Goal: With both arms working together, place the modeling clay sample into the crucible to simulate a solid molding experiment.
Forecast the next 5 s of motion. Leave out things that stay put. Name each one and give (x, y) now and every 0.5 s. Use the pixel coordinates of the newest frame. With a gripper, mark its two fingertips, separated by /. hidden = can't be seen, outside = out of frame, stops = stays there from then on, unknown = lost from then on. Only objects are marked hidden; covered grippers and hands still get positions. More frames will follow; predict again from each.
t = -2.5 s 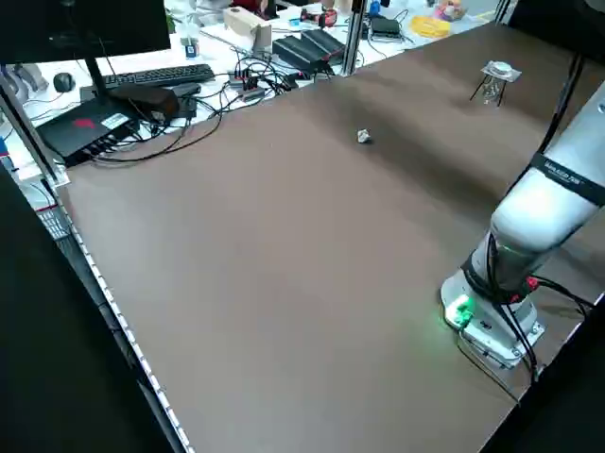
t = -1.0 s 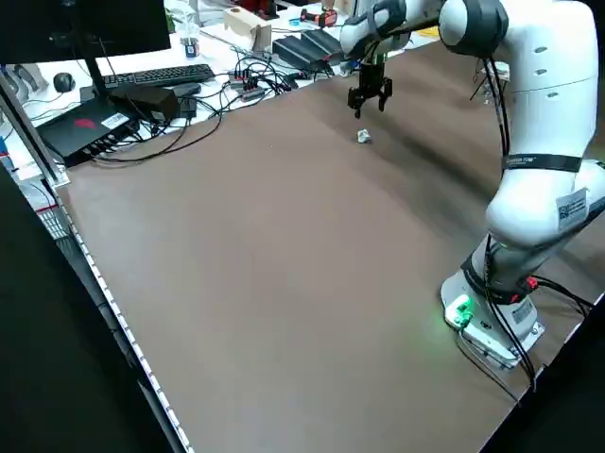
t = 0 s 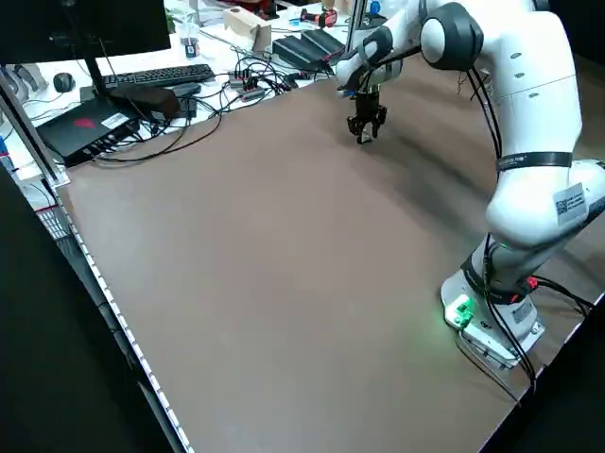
small white clay lump: (364, 136) (380, 121) (396, 106) (410, 92) hidden hidden hidden hidden hidden hidden hidden
left black gripper: (360, 143)/(374, 138) (378, 128)/(389, 122) (395, 113)/(404, 107) (413, 97)/(419, 92) (436, 88)/(443, 82) (460, 78)/(467, 72) (481, 69)/(489, 63) (490, 68)/(497, 62) (491, 68)/(502, 62) (490, 69)/(506, 61) (471, 65)/(491, 57)

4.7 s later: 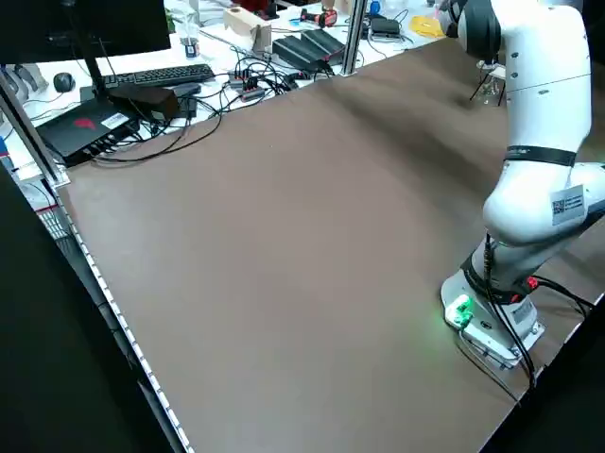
left black gripper: (490, 69)/(508, 60) (462, 63)/(483, 55) (420, 57)/(444, 50) (358, 50)/(384, 44) outside outside outside outside outside outside outside

